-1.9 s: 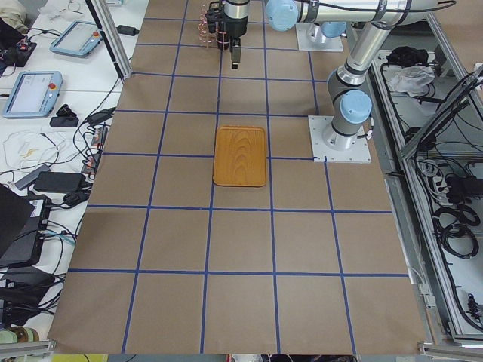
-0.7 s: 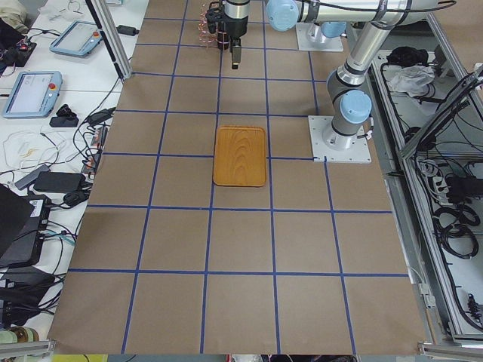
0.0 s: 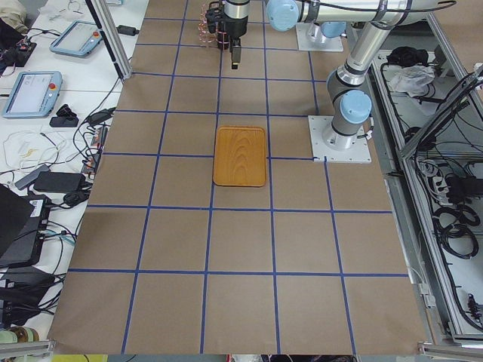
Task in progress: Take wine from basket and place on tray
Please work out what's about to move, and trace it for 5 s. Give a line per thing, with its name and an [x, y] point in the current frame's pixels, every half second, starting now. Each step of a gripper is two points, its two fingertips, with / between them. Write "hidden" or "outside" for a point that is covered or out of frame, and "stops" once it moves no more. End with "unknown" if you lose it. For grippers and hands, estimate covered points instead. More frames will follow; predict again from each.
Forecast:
robot's right gripper: outside outside outside outside outside [226, 2]/outside [227, 3]/outside [227, 3]/outside [226, 0]/outside outside outside

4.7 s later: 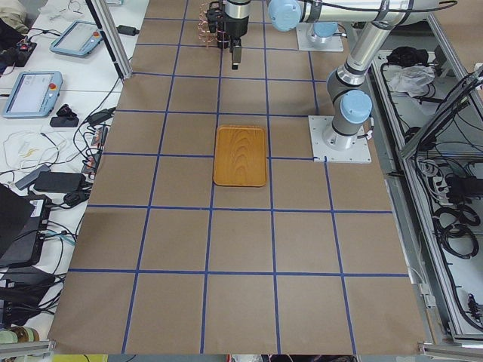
dark wine bottle: hidden hidden [250, 17] [247, 35] [245, 55] [243, 75] stops
robot's left gripper: [235, 69]/[232, 54] [234, 69]/[232, 54] [234, 70]/[232, 55] [233, 74]/[231, 58] [233, 74]/[231, 59] [233, 74]/[231, 59] [233, 74]/[231, 59] [233, 74]/[231, 58] [235, 58]/[235, 43] [243, 47]/[245, 33] [245, 52]/[248, 39]
robot's right gripper: outside outside outside [244, 28]/[246, 25] [245, 51]/[247, 47] [245, 58]/[247, 54] [241, 55]/[245, 47] [227, 20]/[230, 9] outside outside outside

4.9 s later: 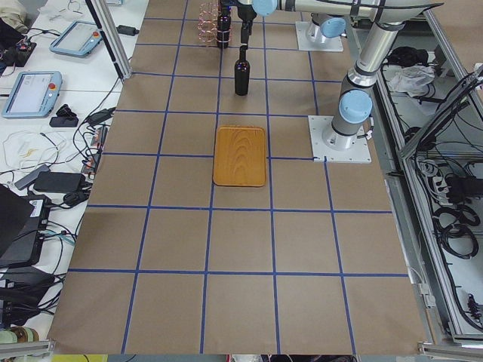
robot's left gripper: [246, 49]/[249, 36] [244, 59]/[247, 46] [244, 60]/[247, 49] [245, 60]/[247, 52] [246, 56]/[246, 56] [245, 56]/[246, 54] [243, 58]/[247, 45] [240, 58]/[244, 46] [241, 58]/[243, 49] stops

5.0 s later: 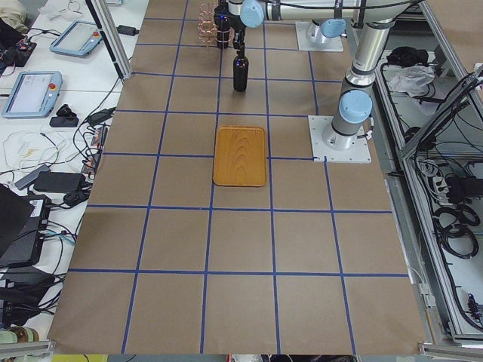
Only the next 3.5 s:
dark wine bottle: [241, 70] [237, 86] [233, 102] [230, 118] [233, 126] [236, 134] [238, 138] [238, 138]
robot's left gripper: [240, 55]/[241, 50] [233, 54]/[234, 49] [224, 75]/[225, 70] [226, 98]/[227, 93] [232, 118]/[233, 112] [233, 123]/[233, 112] [232, 114]/[231, 97] [228, 91]/[228, 76]

